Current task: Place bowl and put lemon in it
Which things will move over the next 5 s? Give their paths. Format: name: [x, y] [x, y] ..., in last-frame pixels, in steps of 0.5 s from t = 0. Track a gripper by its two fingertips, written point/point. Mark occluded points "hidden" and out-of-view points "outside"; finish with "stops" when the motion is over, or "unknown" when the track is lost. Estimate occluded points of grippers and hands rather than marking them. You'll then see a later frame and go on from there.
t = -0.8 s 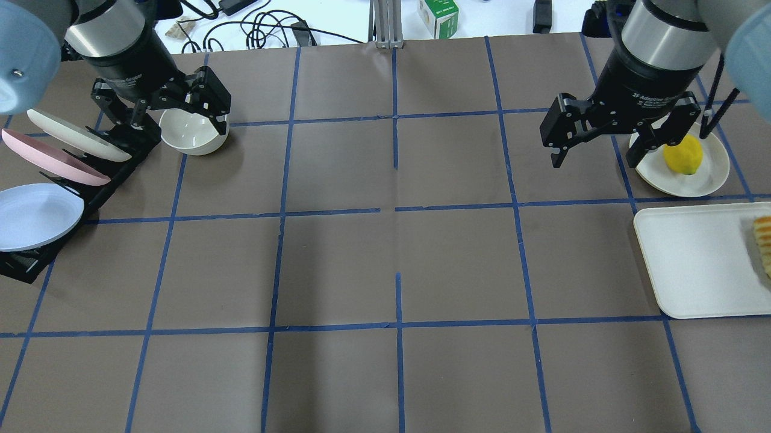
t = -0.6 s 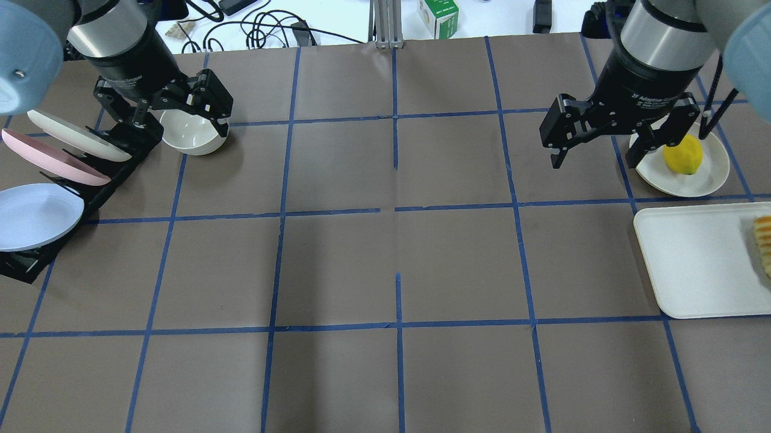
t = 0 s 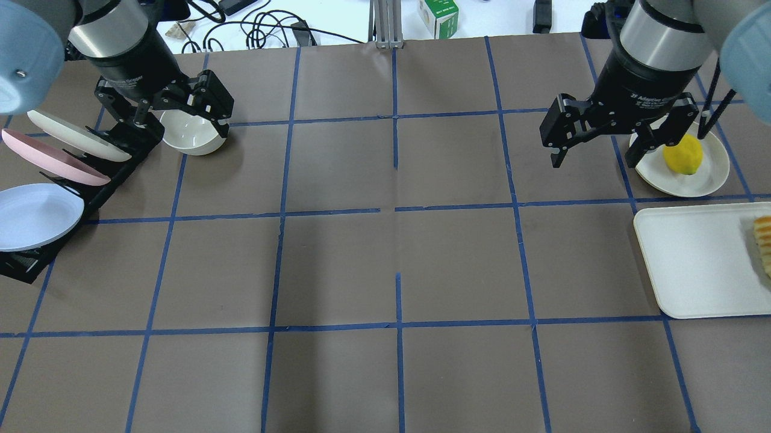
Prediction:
white bowl: [194, 124] [194, 124] [194, 124] [194, 124] [198, 124] [199, 126] [206, 129] [217, 127] [309, 136] [369, 159] [392, 177]
yellow lemon: [683, 154] [683, 154] [683, 154] [683, 154] [683, 154] [683, 154] [679, 156] [678, 156] [682, 156] [685, 148] [654, 136]
robot's left gripper: [165, 134]/[223, 132] [132, 119]/[183, 111] [131, 120]/[172, 114] [151, 128]/[187, 125] [164, 136]/[192, 135] [180, 137]/[180, 137] [182, 134]/[182, 134] [199, 131]/[199, 131] [279, 142]/[279, 142] [340, 167]/[340, 167] [358, 184]/[358, 184]
robot's right gripper: [556, 162]/[625, 163] [557, 163]/[626, 163] [588, 146]/[651, 147] [649, 134]/[702, 130] [670, 141]/[718, 135] [660, 153]/[702, 145] [654, 161]/[694, 153] [660, 159]/[702, 150] [662, 160]/[702, 151] [670, 153]/[698, 148] [637, 136]/[667, 135]

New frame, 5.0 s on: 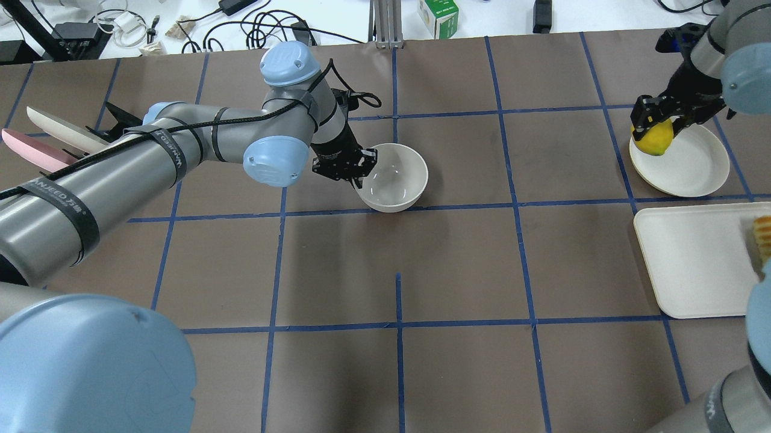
yellow lemon: [654, 136] [564, 129] [484, 137] [427, 158] [398, 176] [395, 183] [388, 191] stops
robot's left gripper: [358, 184]/[358, 184] [343, 177]/[359, 174] [256, 146]/[301, 138] [174, 144]/[225, 145] [172, 157]/[229, 159] [176, 156]/[234, 159] [168, 149]/[226, 151] stops
robot's right gripper: [637, 136]/[667, 135] [545, 129]/[577, 131] [464, 137]/[495, 141] [402, 159]/[432, 159] [381, 176]/[410, 175] [381, 187]/[409, 186] [374, 192]/[401, 192] [375, 195]/[403, 195] [375, 185]/[418, 184] [412, 167]/[461, 166] [498, 145]/[558, 151]

